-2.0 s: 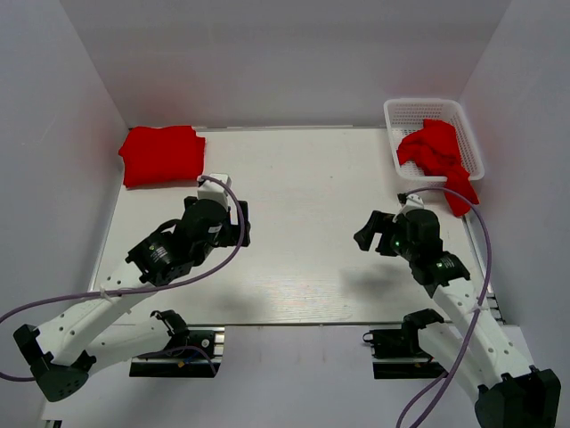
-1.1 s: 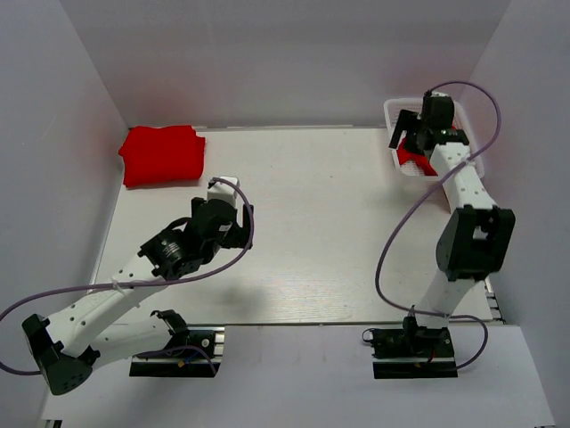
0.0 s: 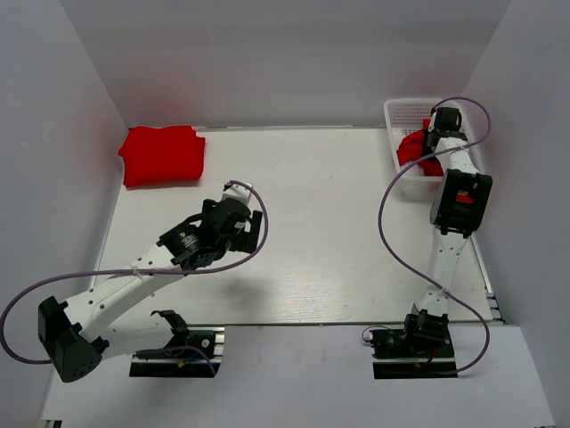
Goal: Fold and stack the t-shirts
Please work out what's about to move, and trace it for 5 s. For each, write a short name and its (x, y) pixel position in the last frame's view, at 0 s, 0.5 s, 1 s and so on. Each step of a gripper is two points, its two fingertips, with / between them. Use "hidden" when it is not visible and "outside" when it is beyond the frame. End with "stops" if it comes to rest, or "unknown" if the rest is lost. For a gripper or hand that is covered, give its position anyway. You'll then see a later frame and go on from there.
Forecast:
red t-shirt: (436, 159) (438, 146) (431, 120) (368, 113) (305, 168) (299, 192) (296, 208) stops
robot's left gripper: (220, 228)/(253, 236) (217, 228)/(250, 235) (213, 226)/(247, 232) (207, 227)/(242, 230) (196, 226)/(231, 224) (191, 227)/(227, 222) (200, 228)/(235, 225) (225, 236)/(256, 236) (238, 229)/(266, 229) (249, 222)/(260, 221) (258, 220)/(258, 220)
robot's right gripper: (430, 156)/(431, 156) (451, 116)/(451, 116) (450, 70)/(450, 70) (379, 66)/(380, 66) (304, 145)/(307, 143) (307, 169)/(330, 166) (330, 190)/(356, 189) (346, 209)/(373, 213) (351, 216)/(378, 222) (346, 221)/(372, 228) (340, 222)/(365, 230)

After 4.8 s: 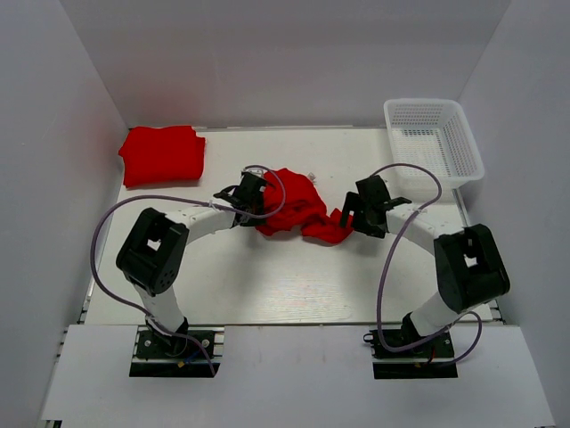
red t-shirt: (296, 206) (294, 205) (286, 196) (298, 173) (301, 177) (284, 209) (267, 238) stops
robot's left gripper: (258, 221)/(258, 221) (258, 217)/(258, 217) (244, 186)/(244, 186) (199, 136)/(199, 136) (175, 118)/(175, 118) (226, 174)/(231, 175) (216, 168)/(245, 171) (219, 209)/(250, 211) (236, 264)/(266, 270) (244, 309)/(274, 320) (233, 308)/(261, 316)
robot's right gripper: (343, 225)/(368, 232) (342, 220)/(357, 225) (368, 192)/(368, 192) (454, 145)/(454, 145) (522, 131)/(522, 131) (392, 205)/(392, 205) (372, 198)/(401, 206) (373, 208)/(402, 217) (375, 224)/(404, 233) (374, 230)/(403, 238) (376, 232)/(405, 240)

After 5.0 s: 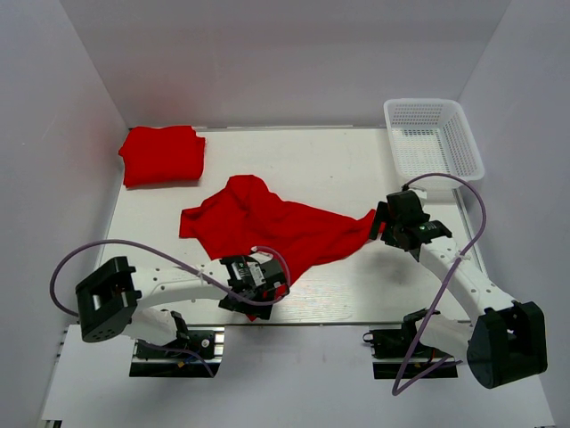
red t-shirt: (267, 238) (267, 238) (268, 236) (270, 233) (270, 232) (270, 232) (270, 232) (280, 228) (302, 207) (322, 167) (329, 159)
robot's left gripper: (233, 308)/(261, 316) (243, 308)/(262, 313) (252, 303)/(252, 303) (250, 285)/(250, 285) (253, 275)/(253, 275) (253, 275)/(253, 275) (252, 273)/(252, 273) (251, 264)/(251, 264) (222, 178)/(222, 178) (167, 95)/(167, 95) (136, 73)/(136, 73)
robot's right gripper: (376, 232)/(405, 240) (378, 233)/(406, 241) (381, 233)/(410, 242) (388, 221)/(414, 234) (387, 219)/(411, 234) (387, 219)/(404, 232) (393, 225)/(399, 229) (397, 218)/(397, 218) (428, 141)/(428, 141) (513, 50)/(513, 50) outside

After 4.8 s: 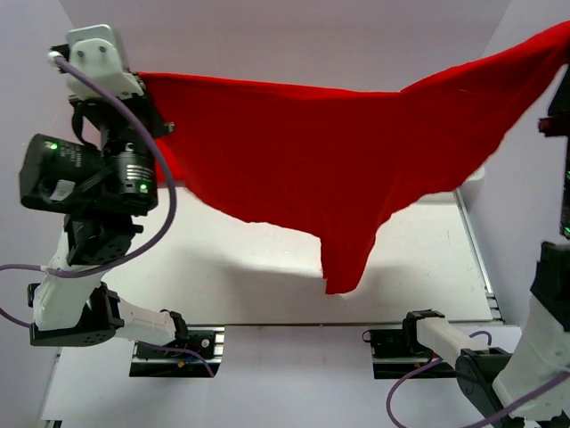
red t-shirt: (337, 144) (320, 177) (304, 210) (290, 202) (300, 154) (320, 100) (339, 182) (314, 229) (299, 238) (295, 225) (291, 206)
robot's left gripper: (140, 77)/(140, 77) (161, 77)/(161, 77) (189, 124)/(189, 124) (200, 138)/(200, 138) (202, 96)/(202, 96) (131, 39)/(131, 39) (84, 58)/(84, 58) (201, 108)/(201, 108) (222, 167)/(222, 167) (215, 146)/(215, 146) (203, 128)/(203, 128)
robot's right gripper: outside outside (429, 78)/(429, 78) (389, 93)/(389, 93) (391, 81)/(391, 81) (514, 17)/(514, 17) outside (445, 69)/(445, 69) (378, 132)/(378, 132) (375, 118)/(375, 118) (399, 105)/(399, 105)

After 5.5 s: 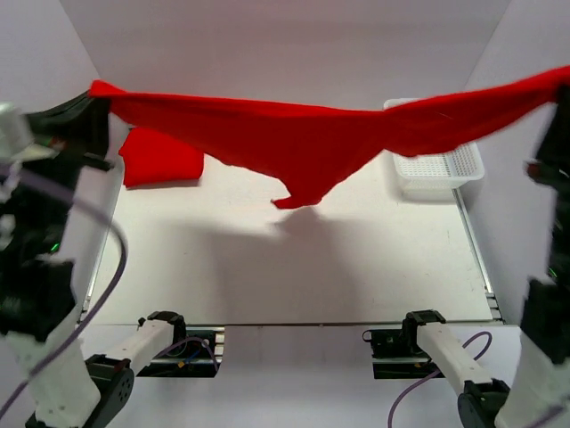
red t-shirt: (322, 132) (343, 252) (315, 241) (295, 230) (291, 225) (290, 229) (290, 235) (290, 240) stops
robot's left gripper: (105, 83)/(105, 83) (108, 113)/(108, 113) (210, 136)/(210, 136) (217, 159)/(217, 159) (215, 146)/(215, 146) (216, 158)/(216, 158) (214, 169)/(214, 169) (209, 176)/(209, 176) (205, 186)/(208, 186) (183, 176)/(211, 177) (189, 160)/(218, 158)
robot's right gripper: outside outside (424, 135)/(424, 135) (384, 139)/(384, 139) (381, 139)/(381, 139) (381, 162)/(381, 162) (376, 191)/(376, 191) (373, 212)/(373, 212) (362, 233)/(368, 233) (352, 235)/(378, 233) (336, 221)/(359, 218)

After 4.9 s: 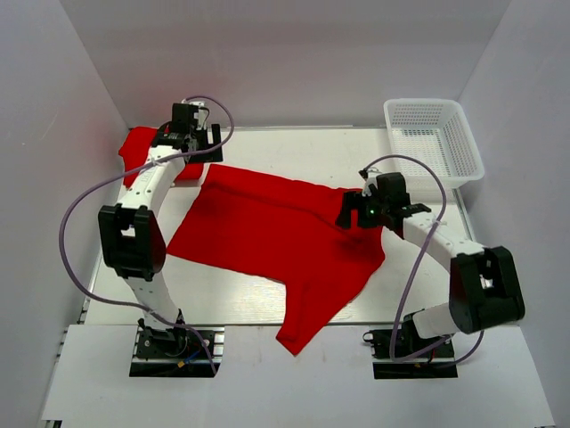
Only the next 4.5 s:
red t-shirt: (290, 243) (290, 243) (289, 243) (288, 244) (289, 241) (293, 230) (297, 224) stops
robot's left gripper: (188, 159)/(218, 157) (185, 185)/(215, 180) (184, 184)/(214, 177) (185, 185)/(215, 178) (209, 178)/(235, 174) (221, 177)/(245, 175) (220, 176)/(244, 174) (207, 162)/(234, 158) (196, 195)/(225, 188) (197, 195)/(225, 188)
robot's right gripper: (337, 222)/(360, 219) (334, 224)/(357, 222) (329, 237)/(349, 234) (337, 225)/(360, 221) (337, 215)/(361, 215) (342, 193)/(366, 197) (342, 174)/(364, 173) (346, 174)/(369, 170) (343, 186)/(365, 183) (348, 189)/(359, 188)

